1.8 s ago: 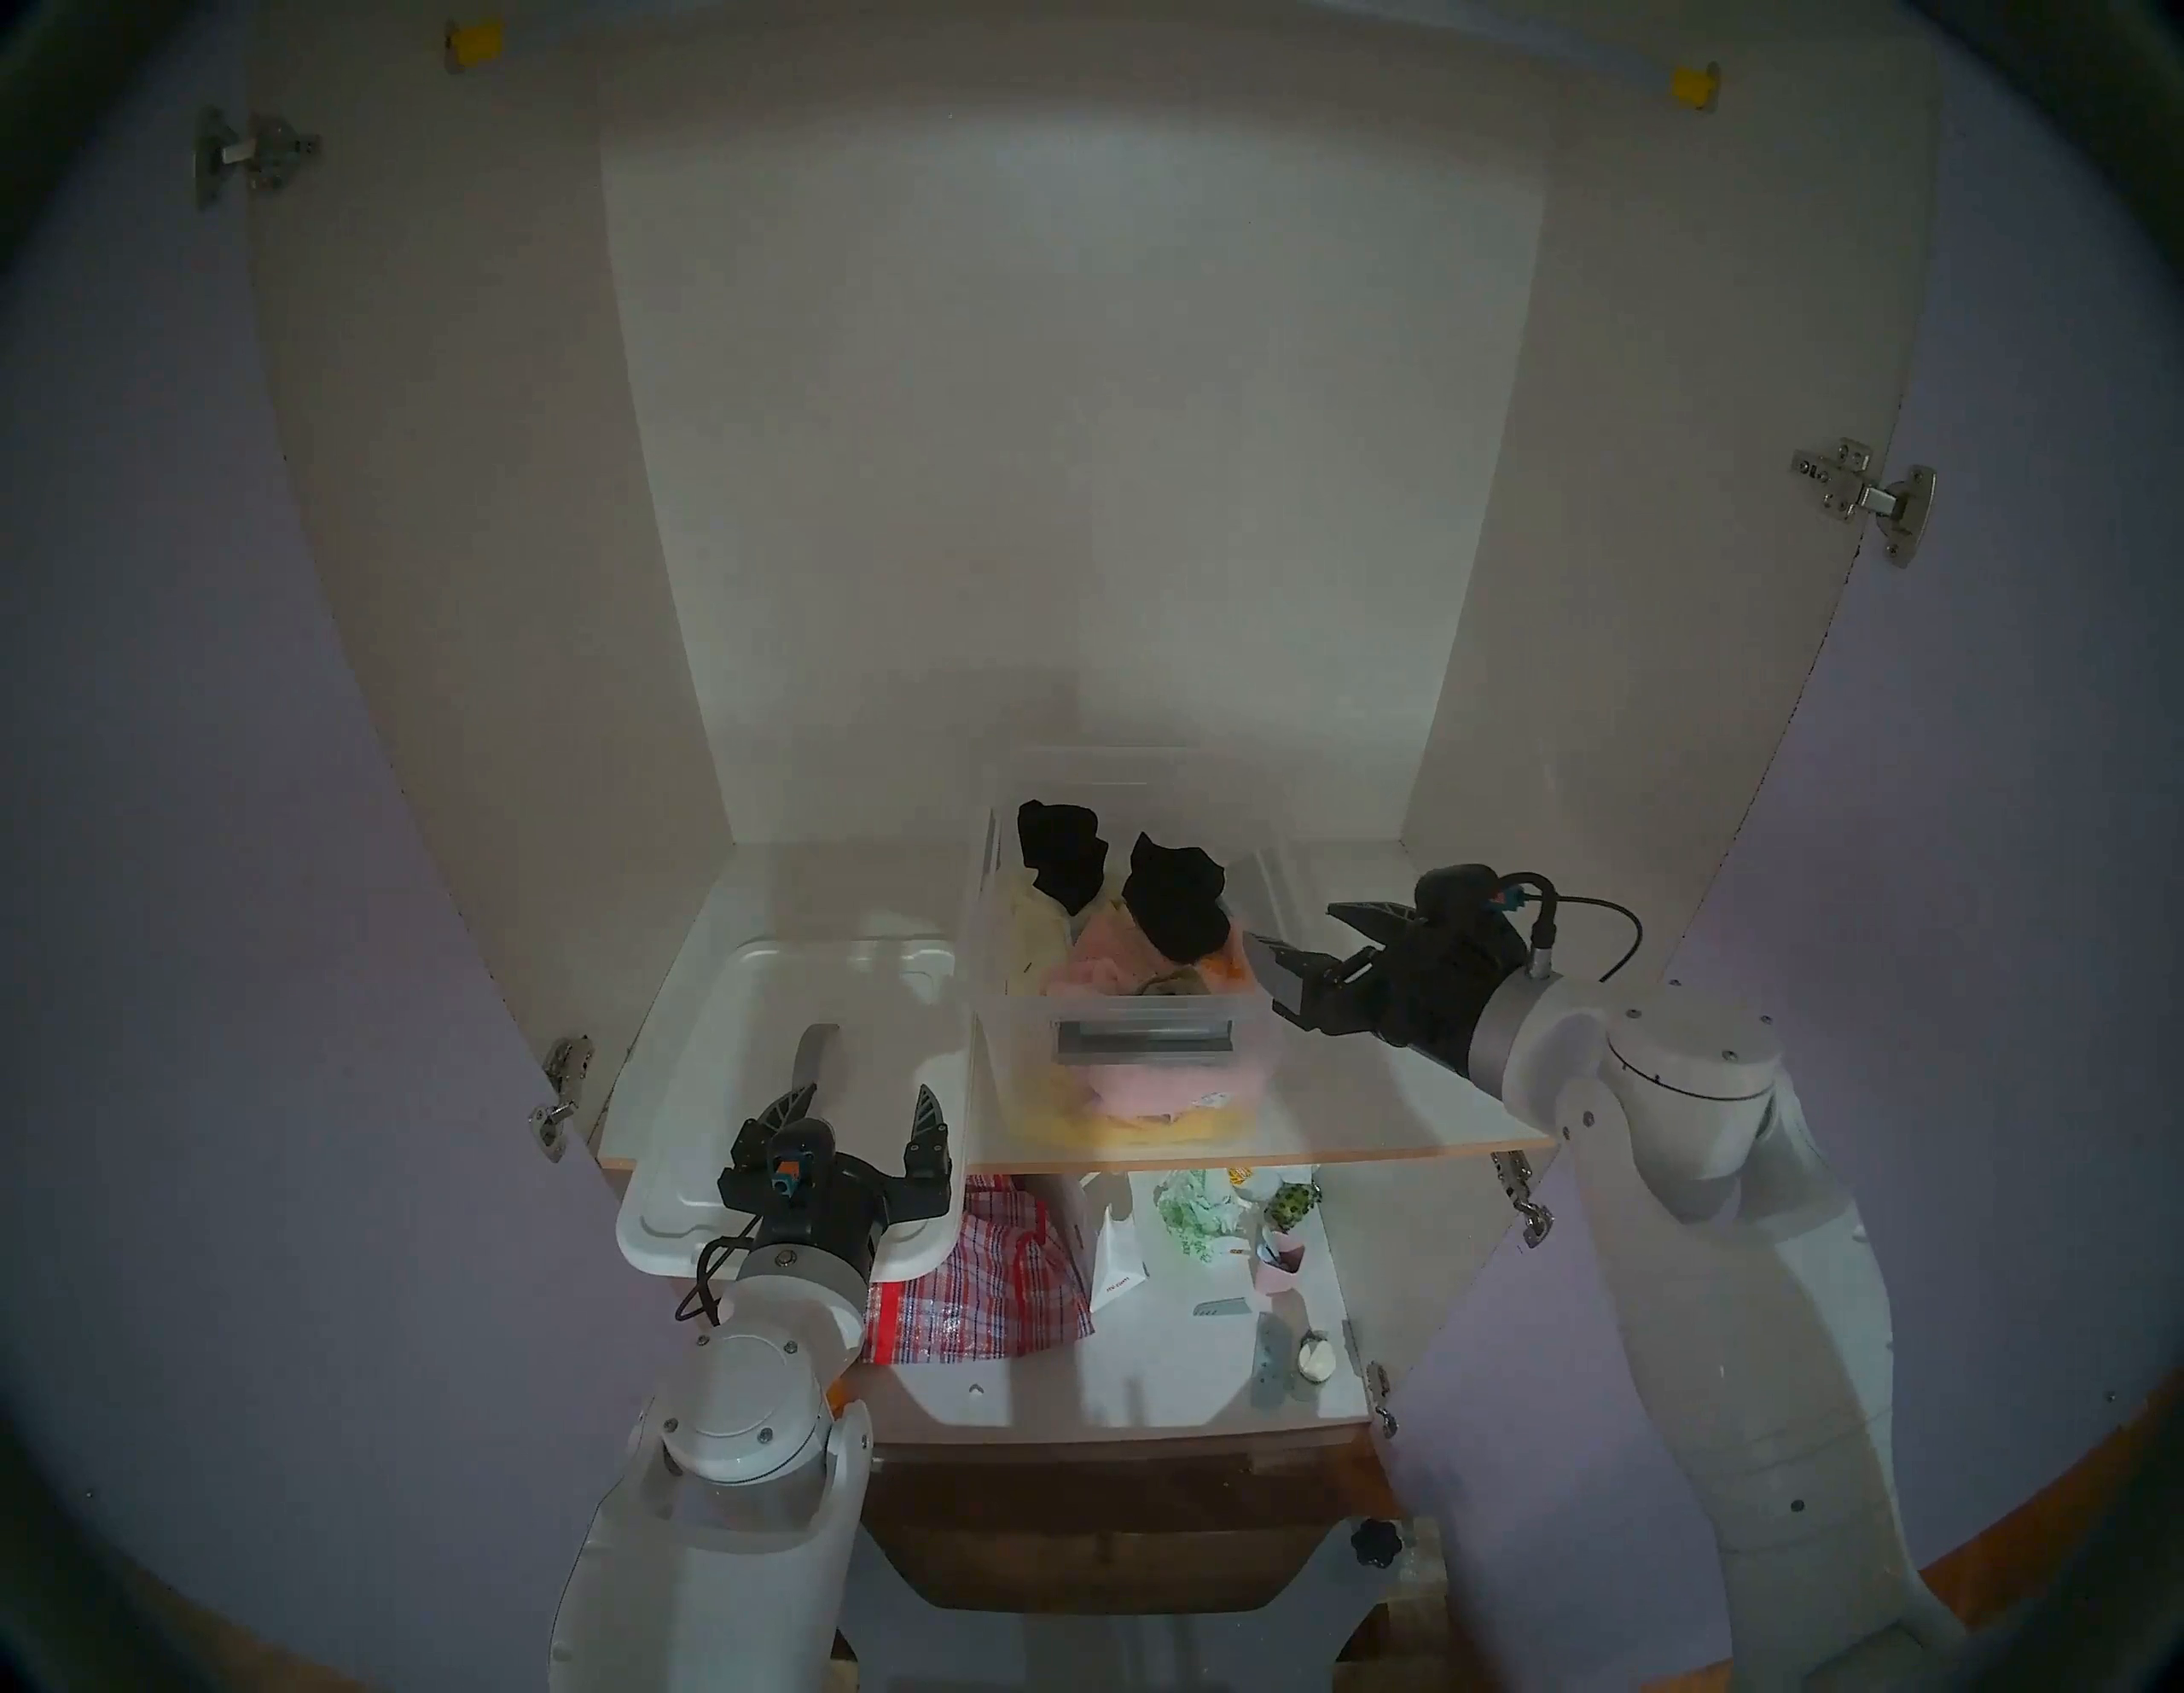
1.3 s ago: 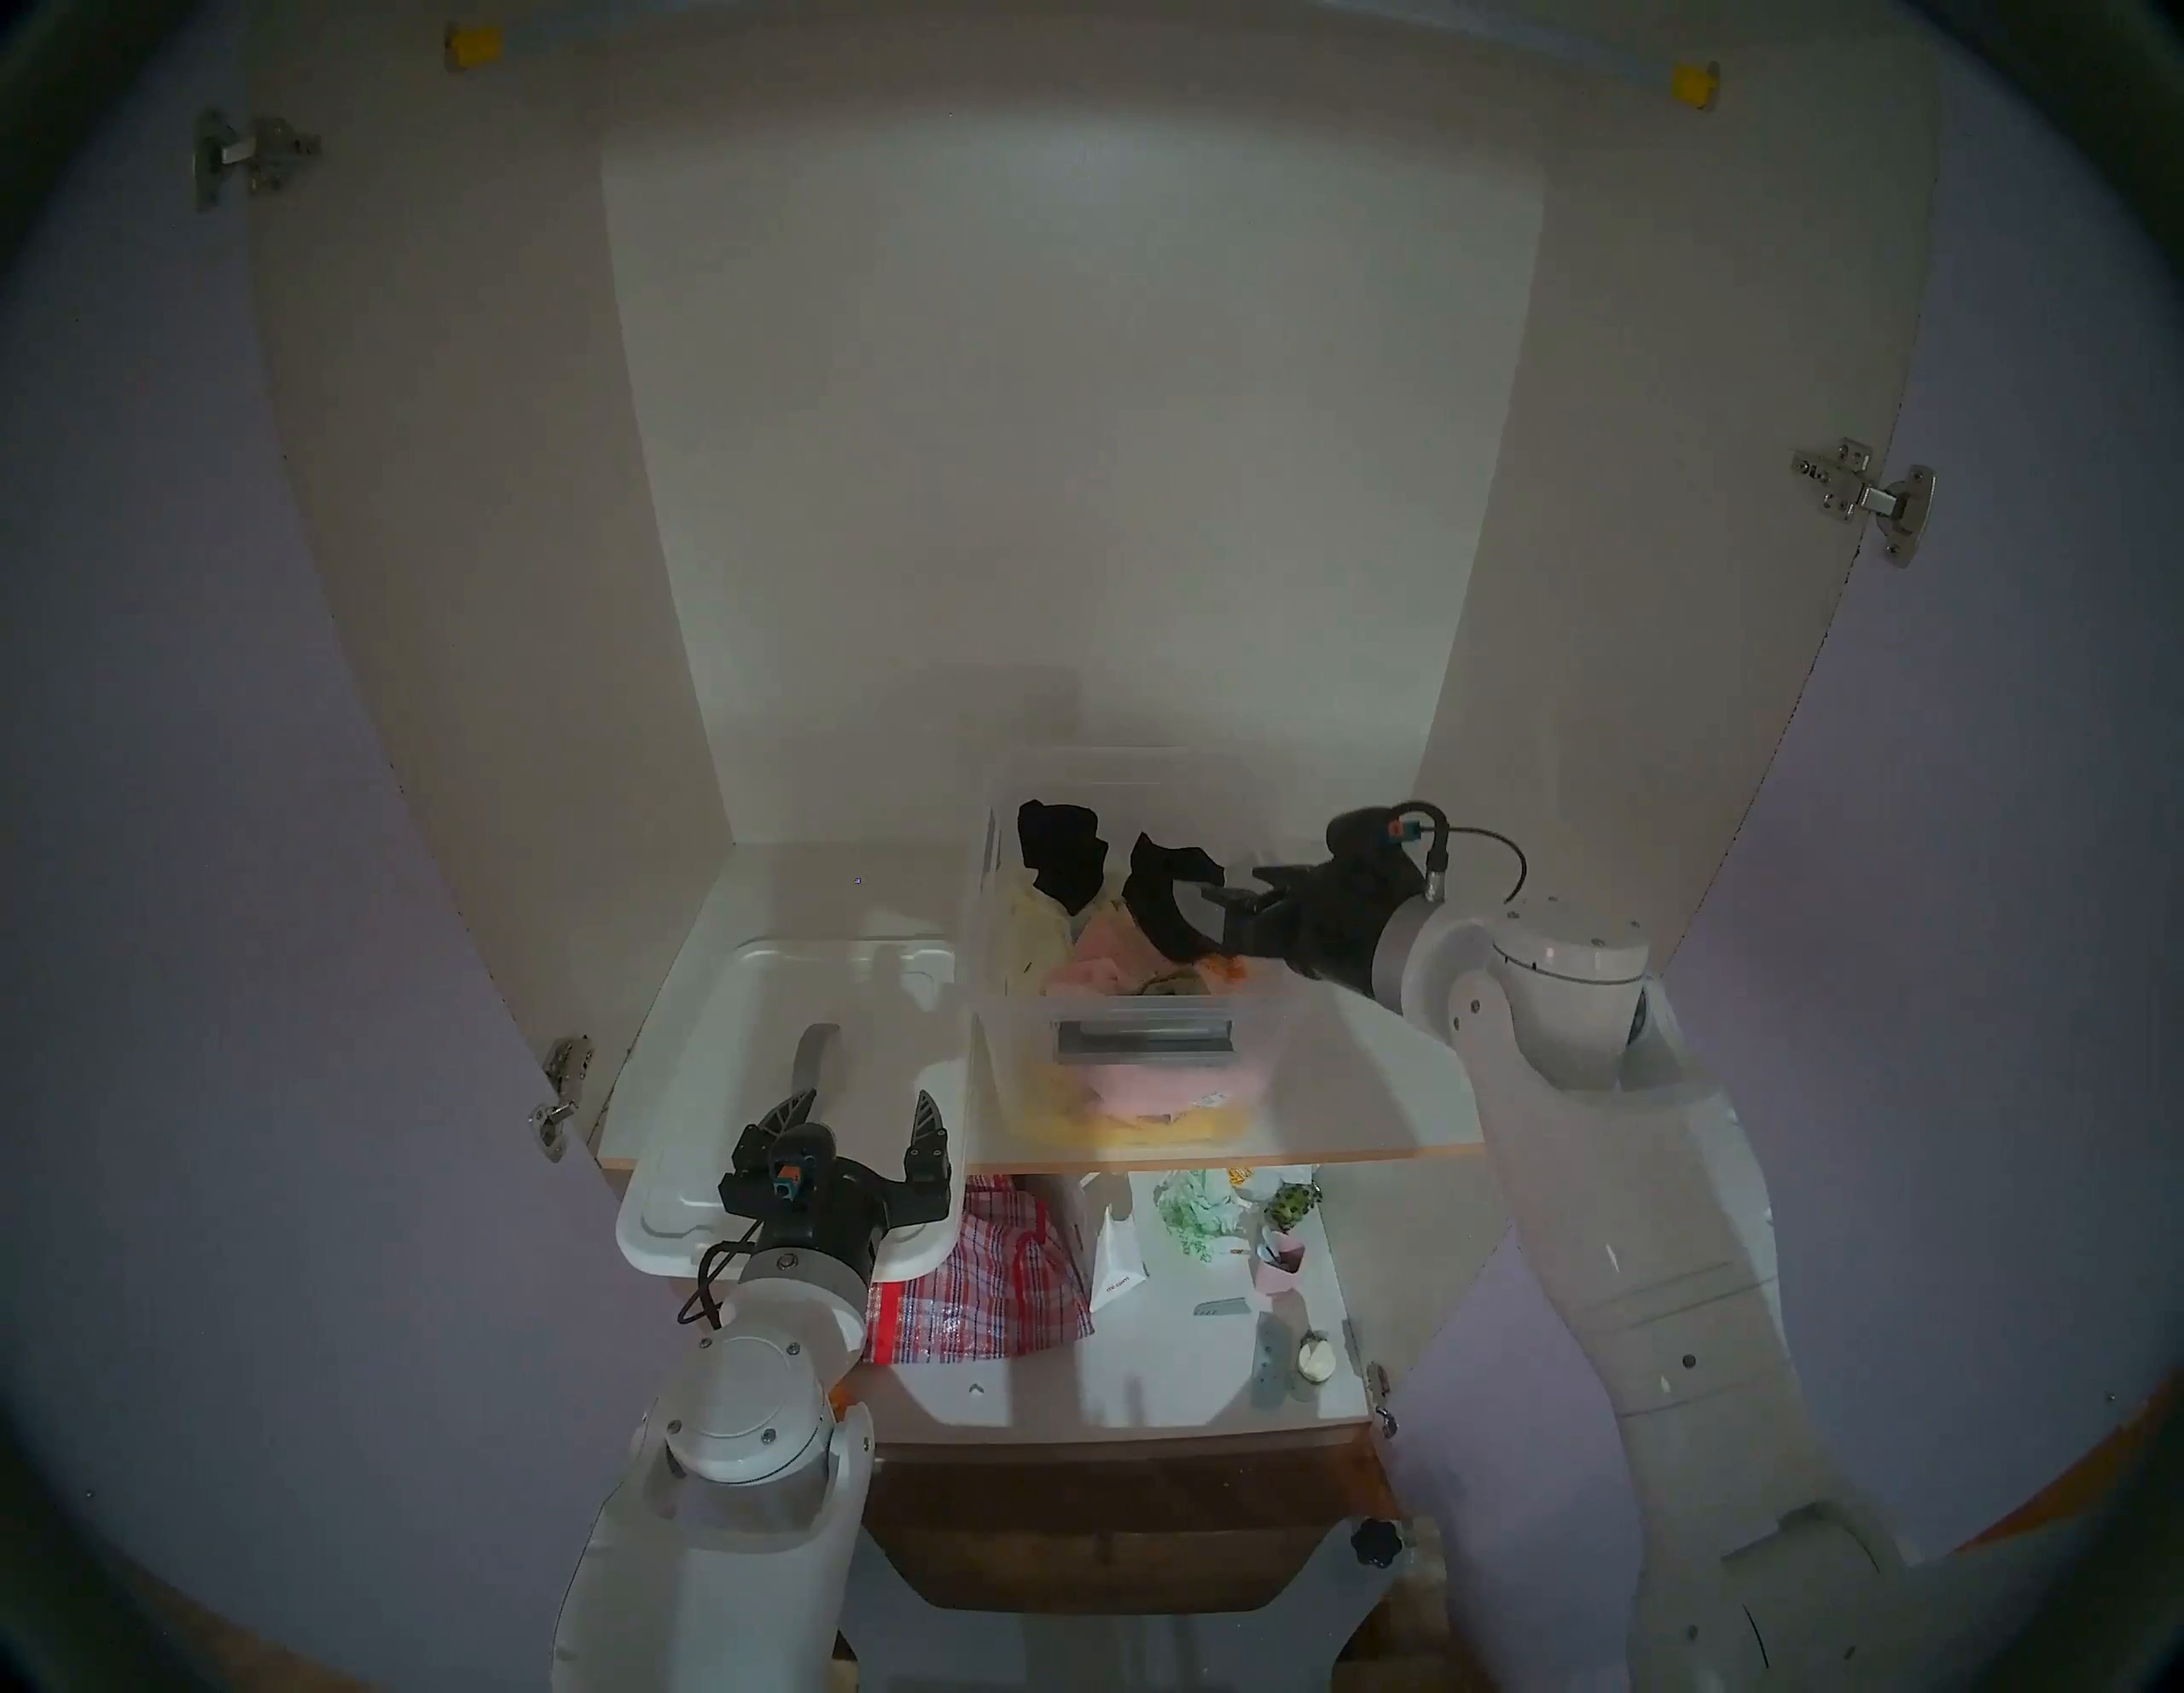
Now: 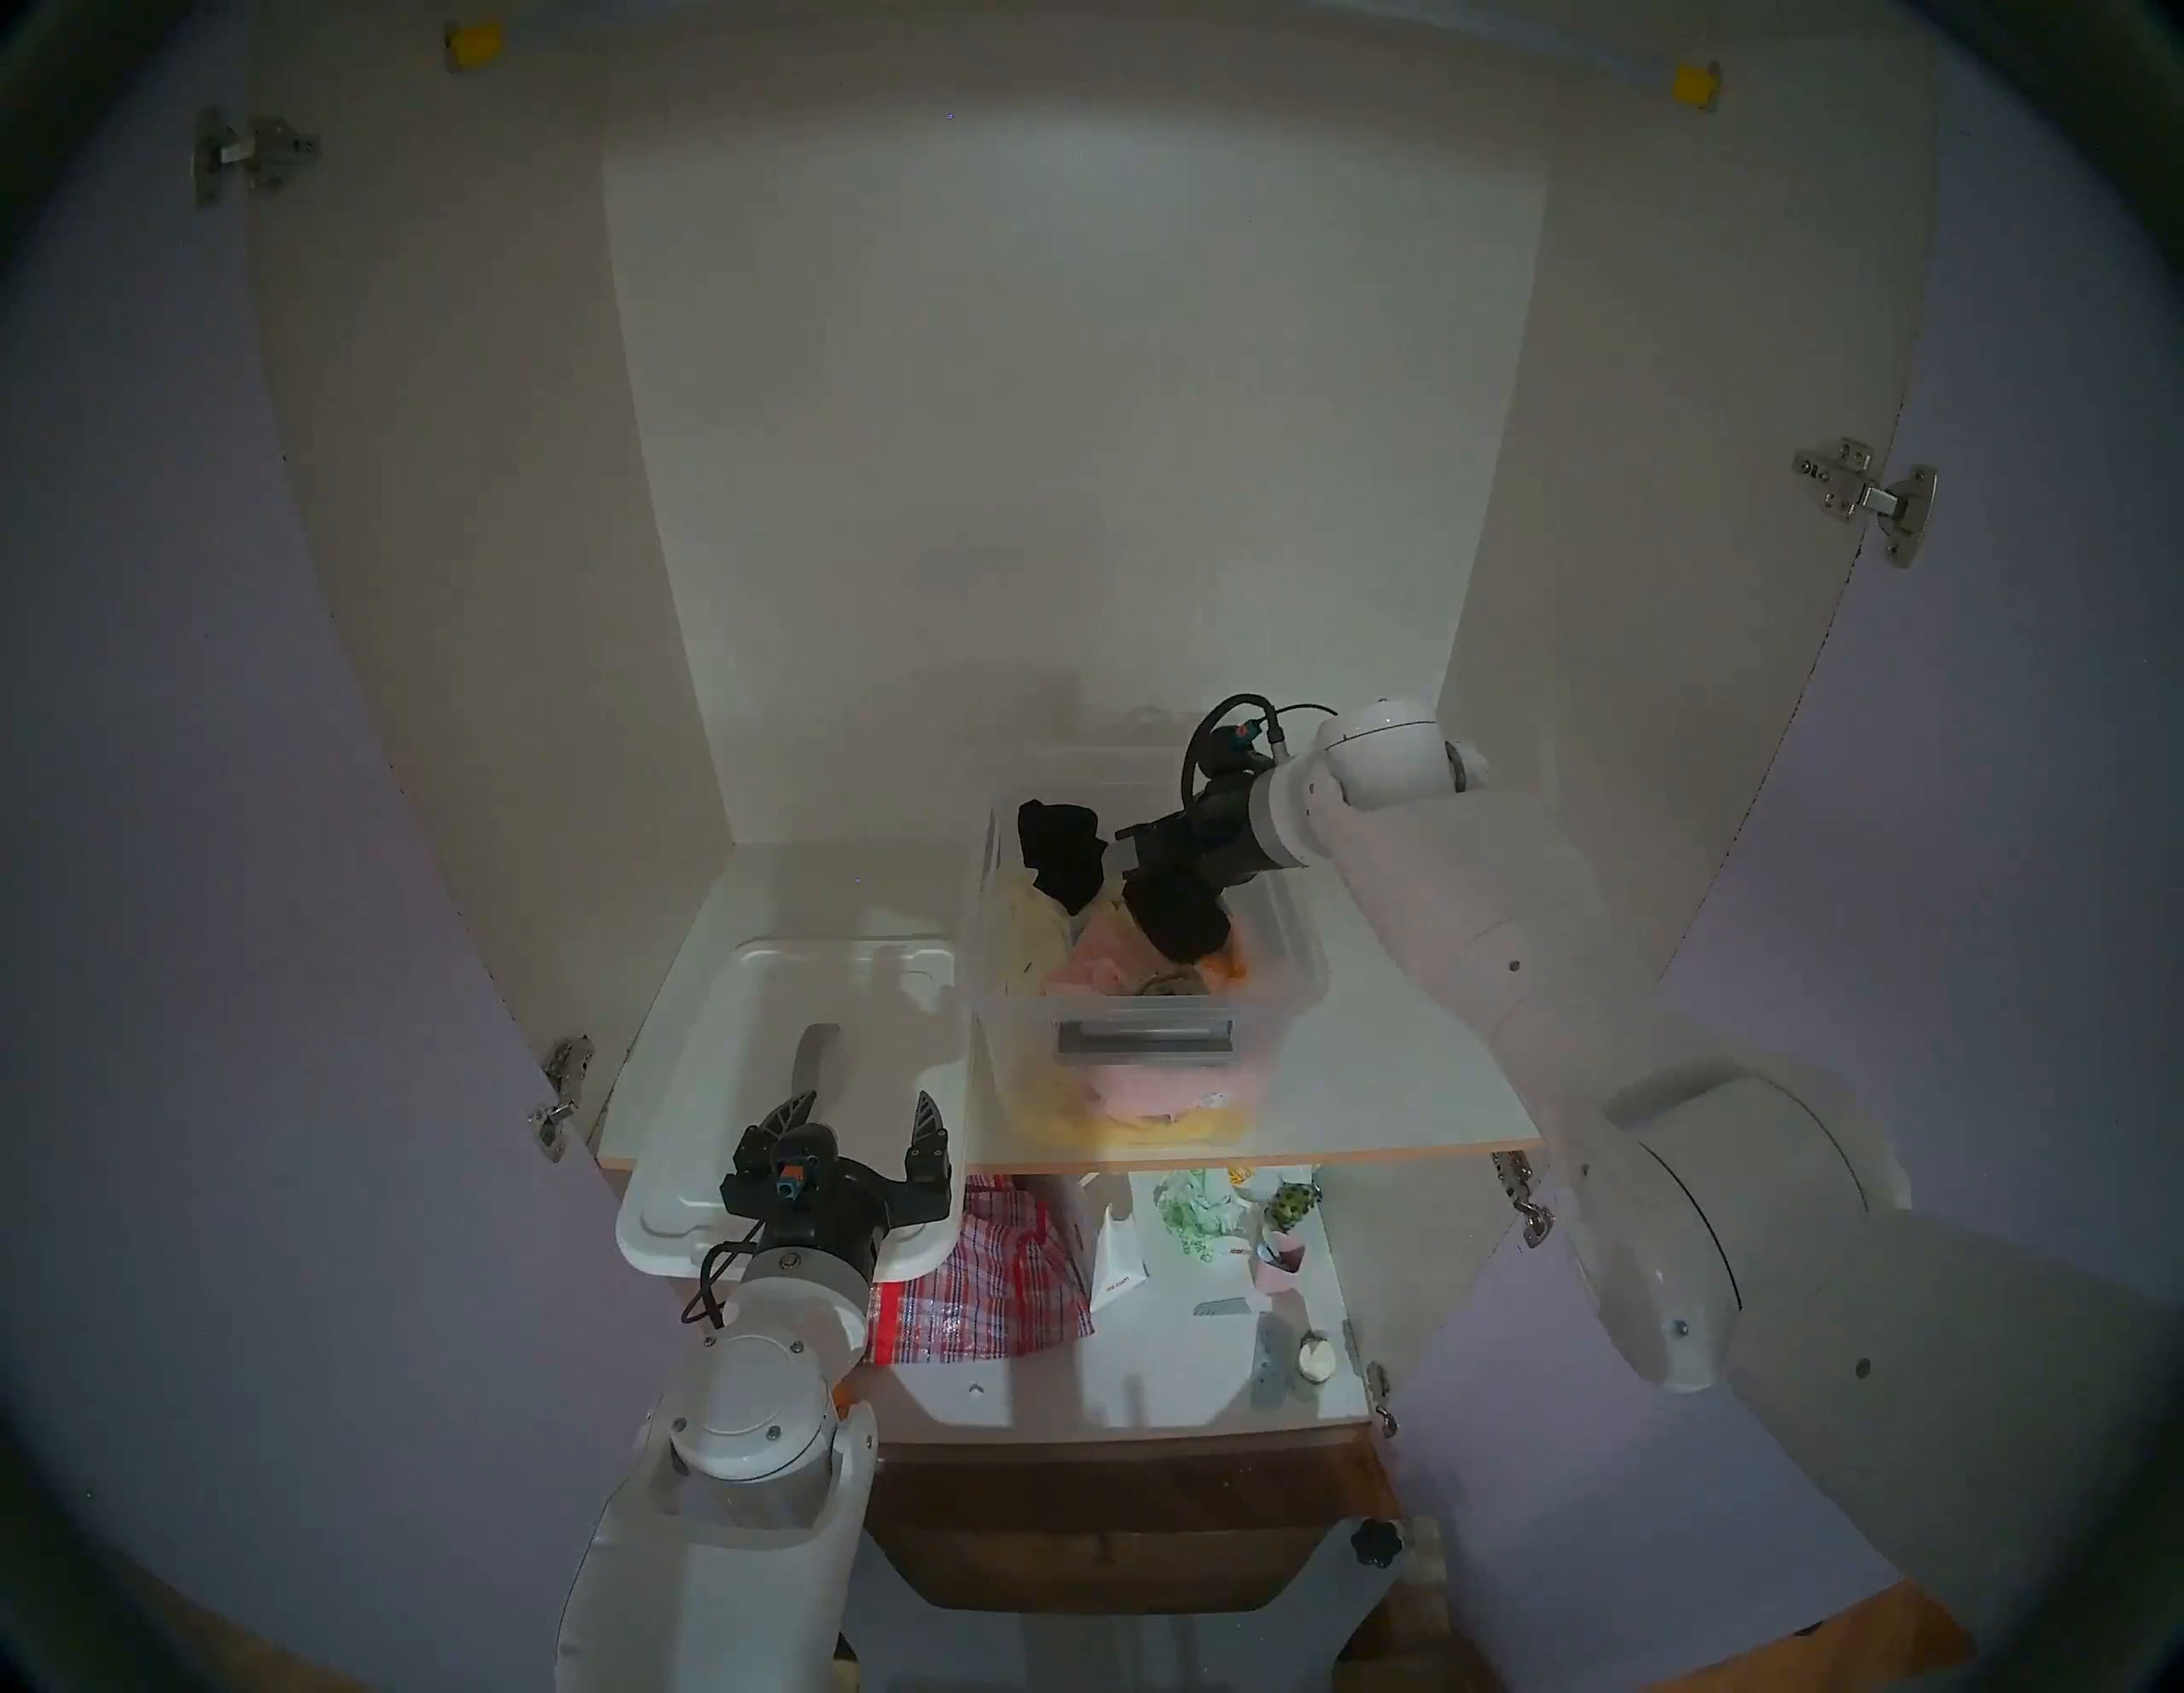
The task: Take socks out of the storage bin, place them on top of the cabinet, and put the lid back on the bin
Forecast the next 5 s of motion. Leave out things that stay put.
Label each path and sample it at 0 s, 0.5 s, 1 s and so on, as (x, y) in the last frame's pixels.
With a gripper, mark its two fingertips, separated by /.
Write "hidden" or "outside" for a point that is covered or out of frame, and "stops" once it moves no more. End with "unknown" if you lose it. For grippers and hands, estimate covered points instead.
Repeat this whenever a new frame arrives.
khaki sock: (1170, 993) (1170, 993) (1170, 993) (1170, 993) (1170, 993) (1170, 993) hidden hidden hidden (1164, 973) (1145, 897)
robot's right gripper: (1171, 857)/(1104, 866) (1188, 831)/(1121, 859) (1174, 852)/(1111, 893) (1172, 902)/(1114, 947) (1180, 944)/(1126, 992) (1187, 954)/(1137, 1006) (1188, 980)/(1140, 1033) (1186, 983)/(1140, 1038) (1176, 992)/(1135, 1041) (1160, 994)/(1159, 996) (1151, 860)/(1149, 862)

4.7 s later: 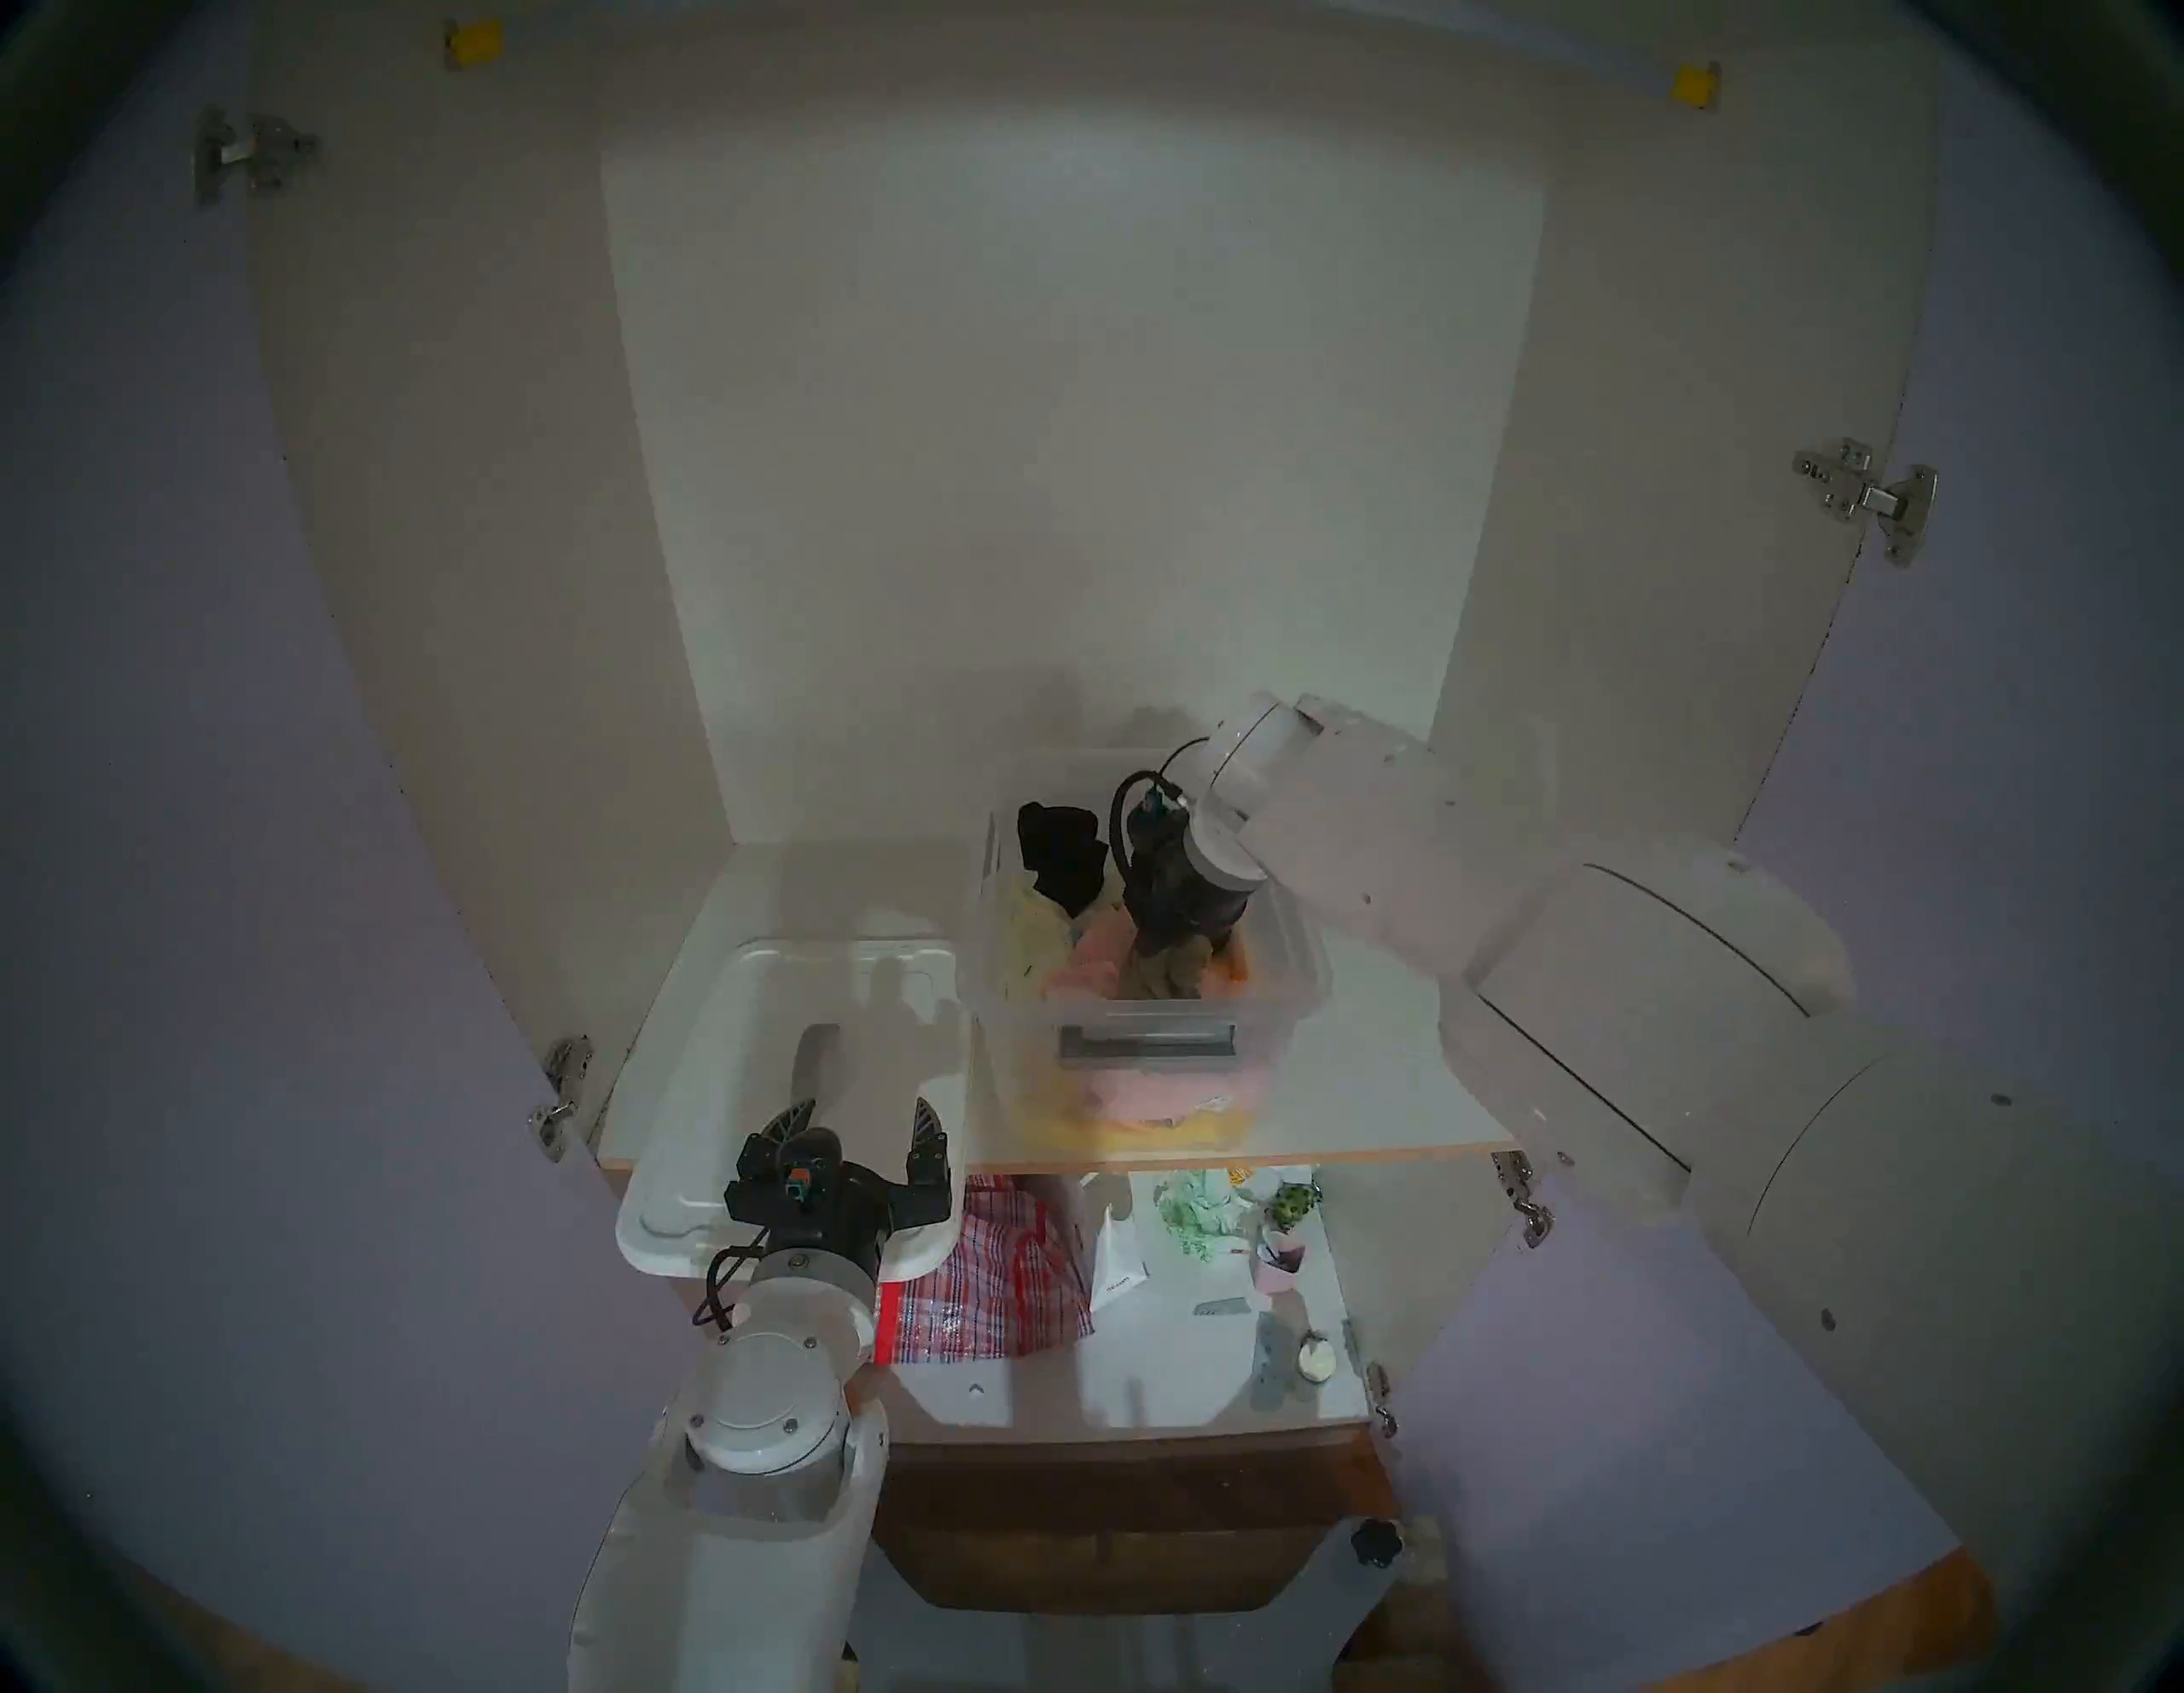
khaki sock: (1164, 973) (1147, 834) (1252, 735) (1351, 801) (1403, 952) (1416, 1041) stops
robot's left gripper: (815, 1106)/(917, 1104) (816, 1104)/(918, 1102) (817, 1097)/(919, 1096) (815, 1090)/(919, 1091) (815, 1090)/(919, 1091) (821, 1088)/(923, 1091) (850, 1032)/(942, 1042) (830, 1087)/(913, 1088) (876, 1023)/(957, 1036) (807, 1038)/(889, 1052) (768, 1064)/(849, 1080)
robot's right gripper: (1157, 943)/(1155, 945) (1149, 793)/(1147, 795) (1271, 672)/(1268, 673) (1363, 718)/(1360, 719) (1417, 926)/(1414, 926) (1461, 922)/(1394, 928) (1466, 910)/(1399, 915) stops

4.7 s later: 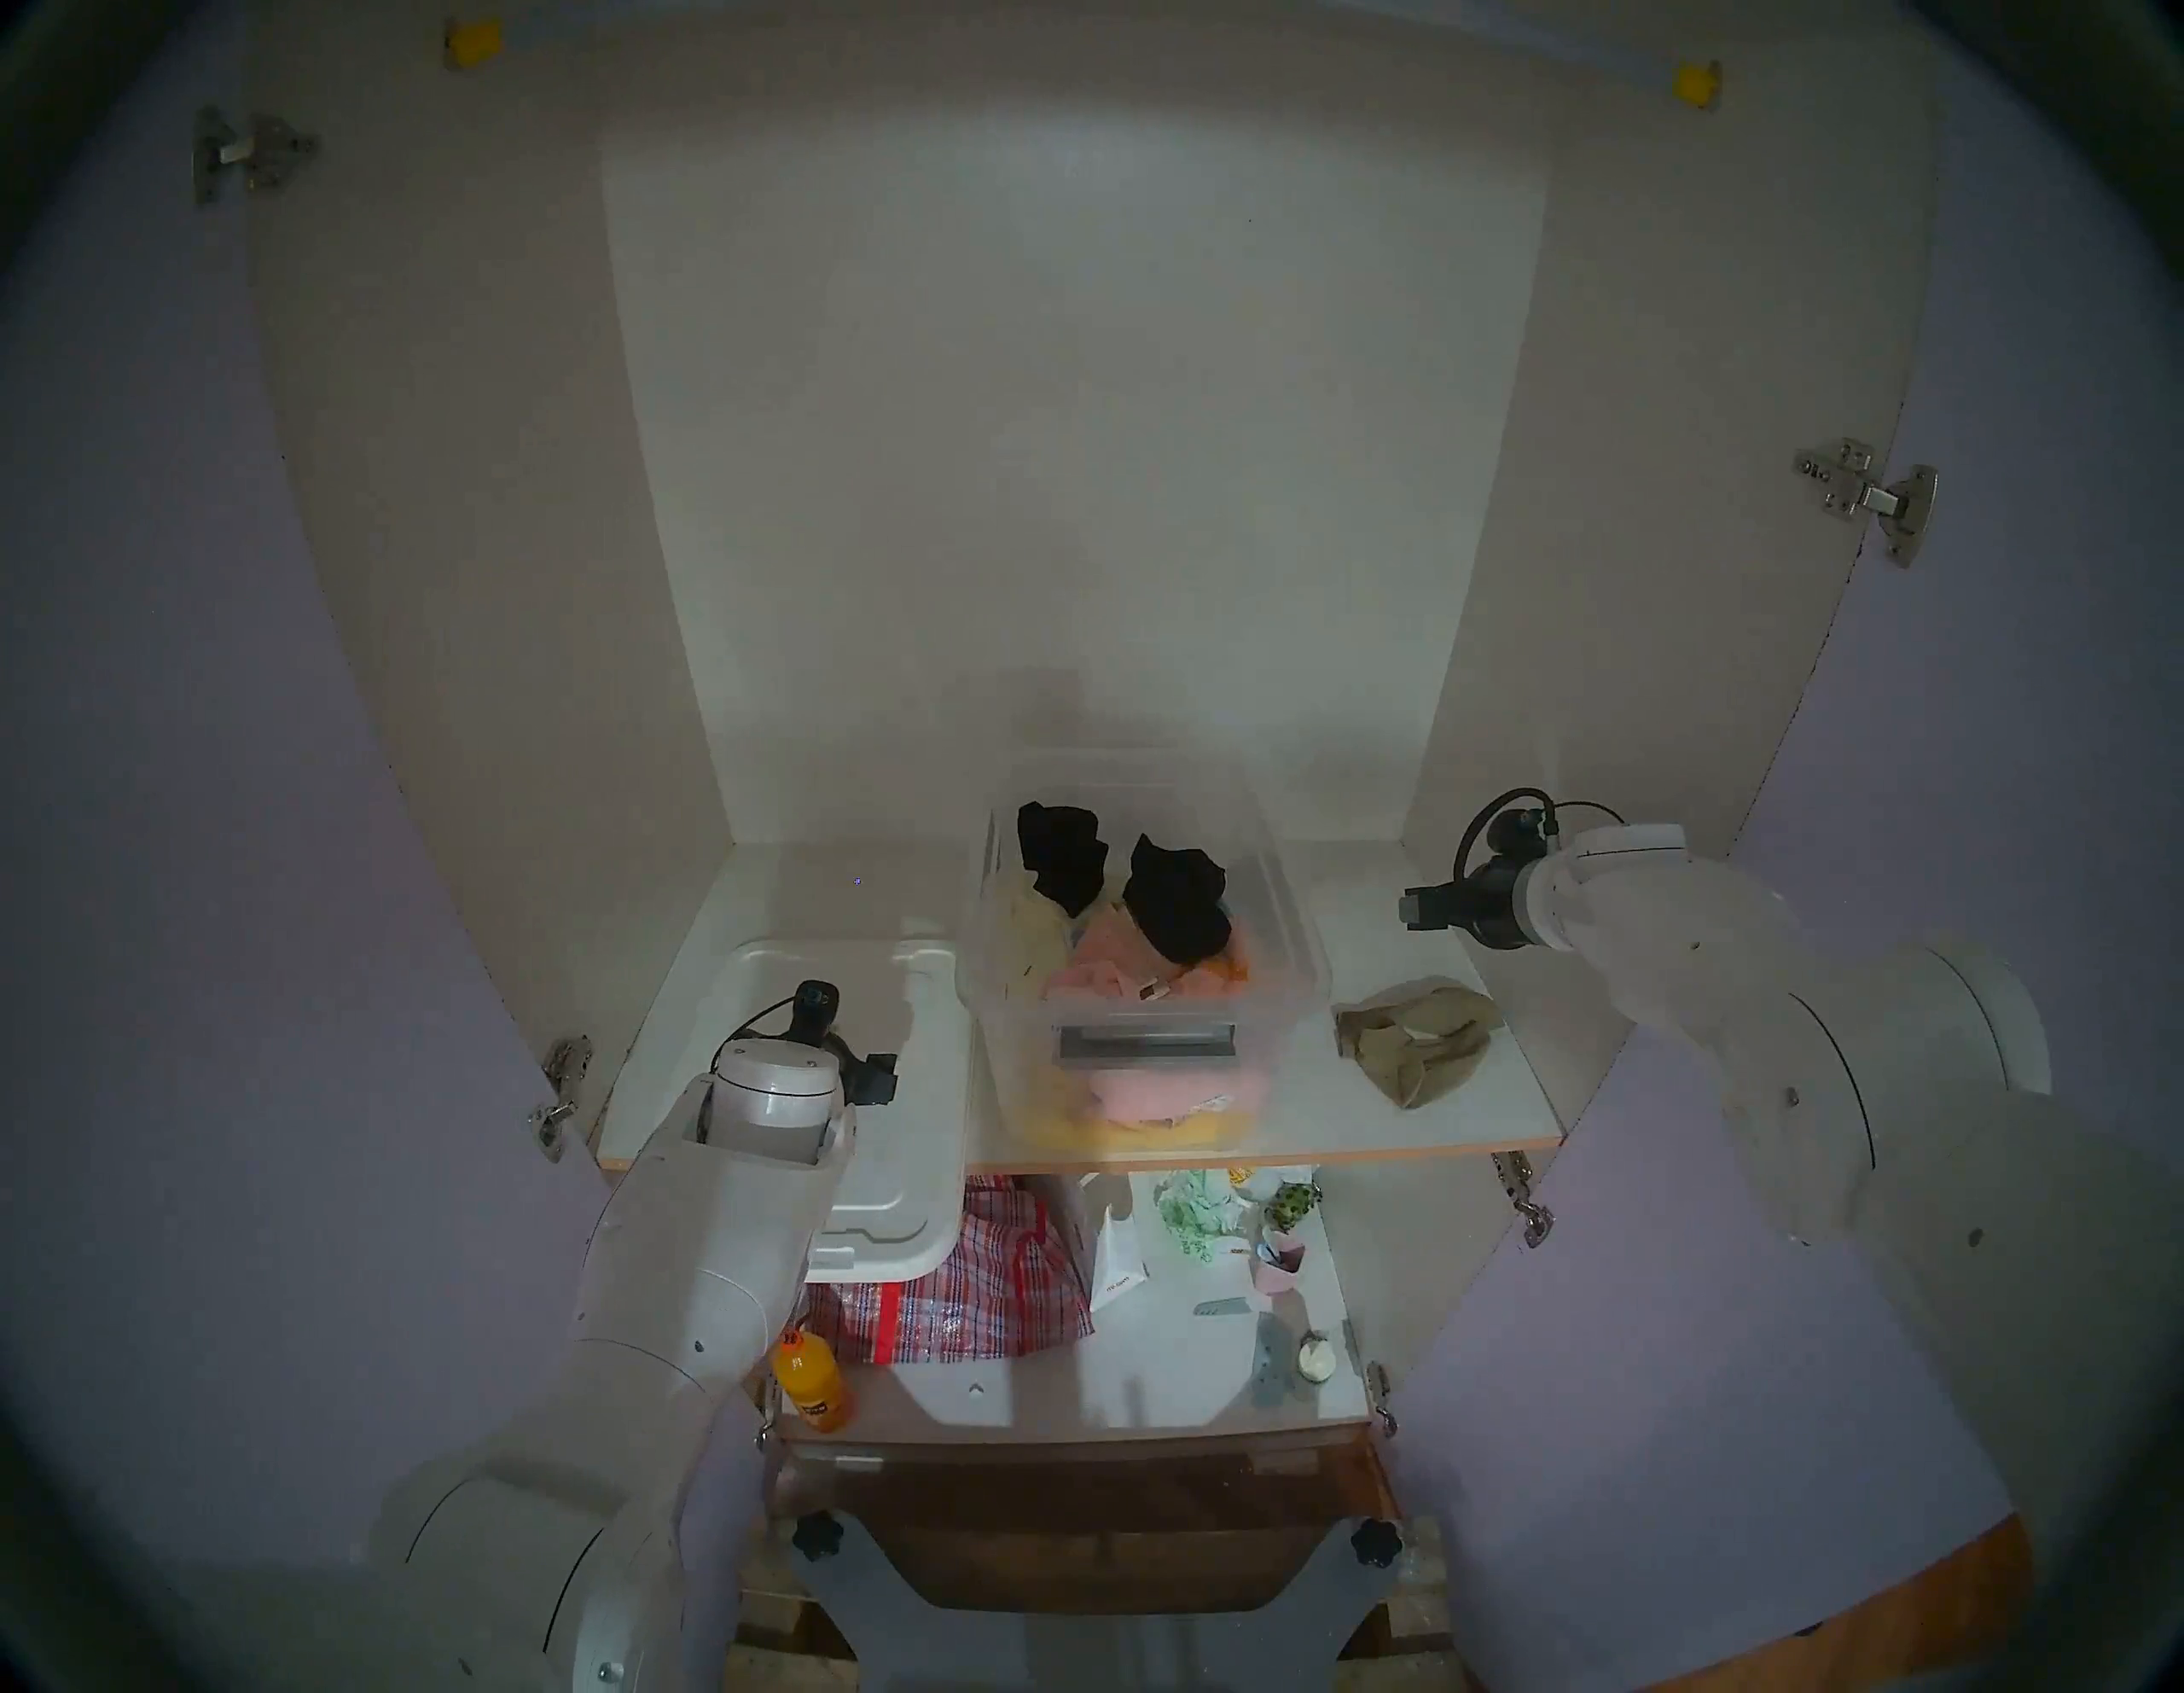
white plastic bin lid: (802, 1099) (795, 1091) (788, 1082) (788, 990) (788, 836) (892, 806) (996, 775) (1106, 745) (1119, 797) (1104, 889) (1102, 870)
robot's left gripper: (783, 1047)/(865, 1061) (770, 1083)/(848, 1099) (808, 1060)/(819, 1063) (810, 961)/(822, 964) (826, 812)/(836, 820) (852, 630)/(859, 639) (870, 627)/(874, 628) (1041, 714)/(1045, 714) (1048, 746)/(1052, 745) (1067, 844)/(1070, 844) (1063, 811)/(1066, 811)

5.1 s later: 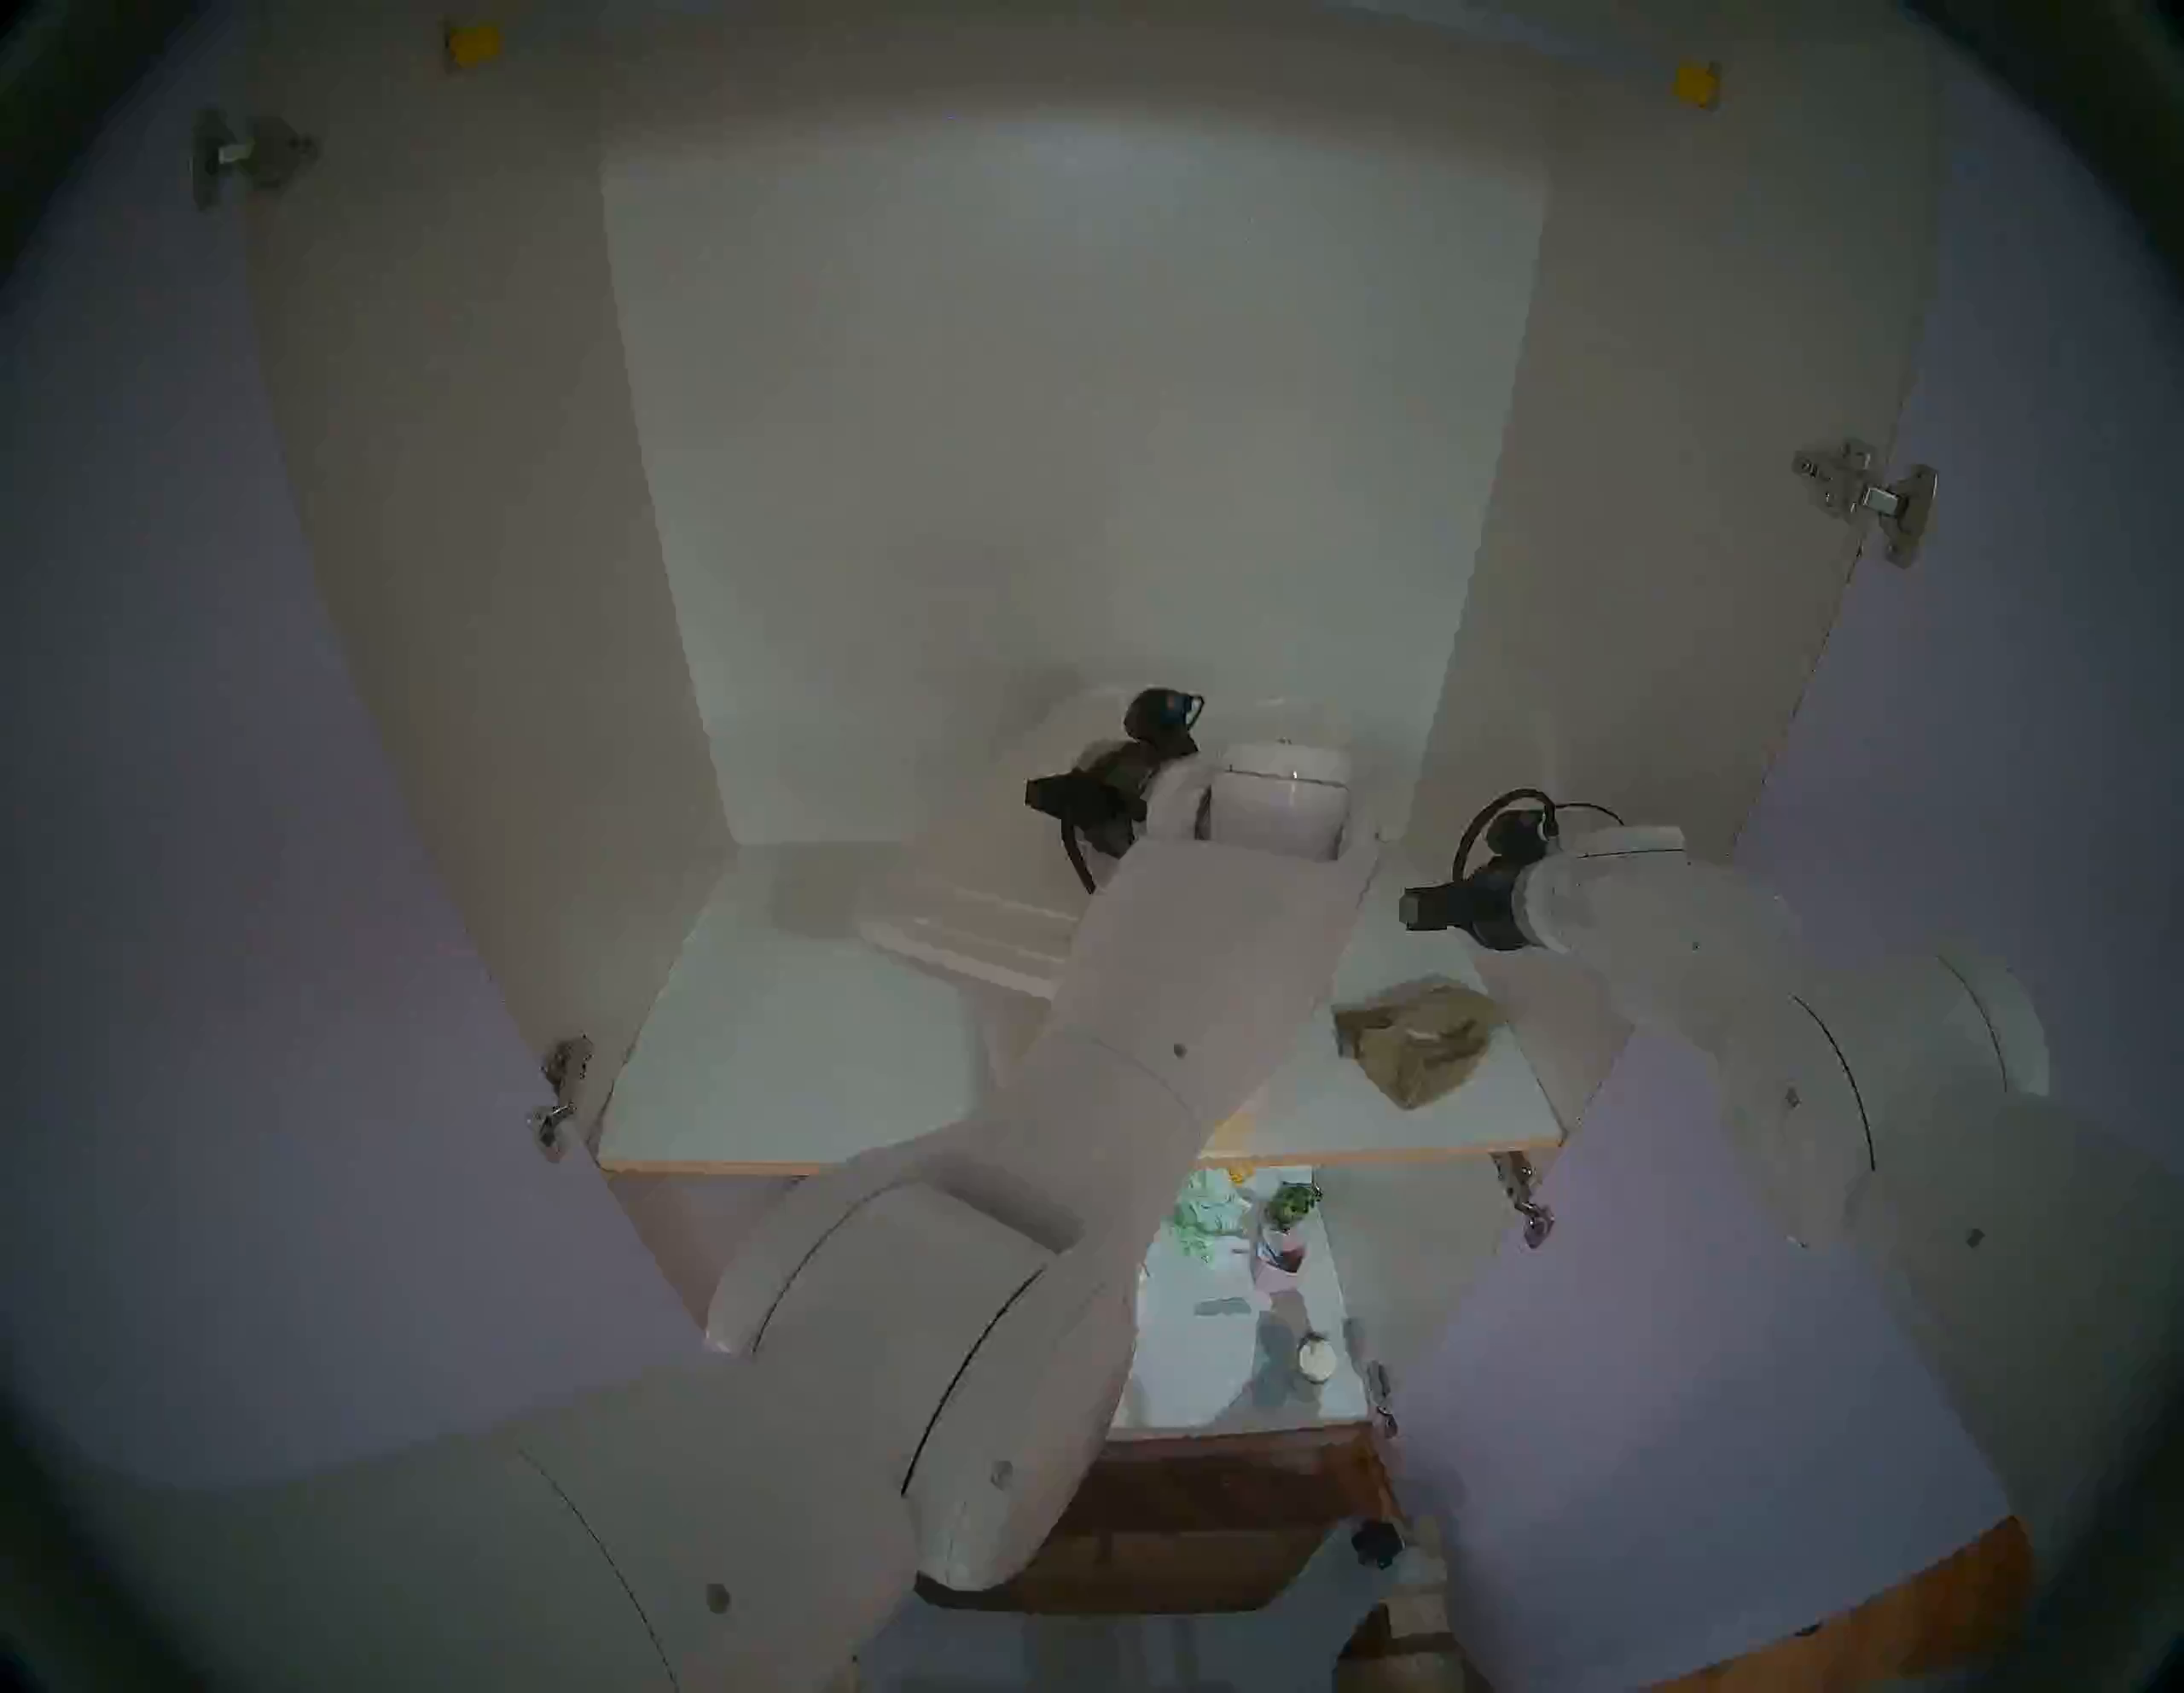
white plastic bin lid: (1099, 853) (1099, 887) (1116, 891) (1115, 891) (1113, 891) (1114, 892) (1120, 894) (1121, 890) (1122, 887) stops
robot's left gripper: (1057, 788)/(1060, 788) (1055, 840)/(1058, 840) (1077, 842)/(1080, 842) (1073, 853)/(1077, 853) (1066, 850)/(1069, 849) (1088, 850)/(1091, 849) (1068, 855)/(1149, 836) (1086, 830)/(1152, 813) (1081, 812)/(1164, 795) (1094, 813)/(1139, 811) (1117, 815)/(1128, 814)
robot's right gripper: (1473, 904)/(1404, 907) (1473, 904)/(1404, 907) (1472, 897)/(1405, 895) (1446, 843)/(1388, 817) (1416, 840)/(1361, 813) stops

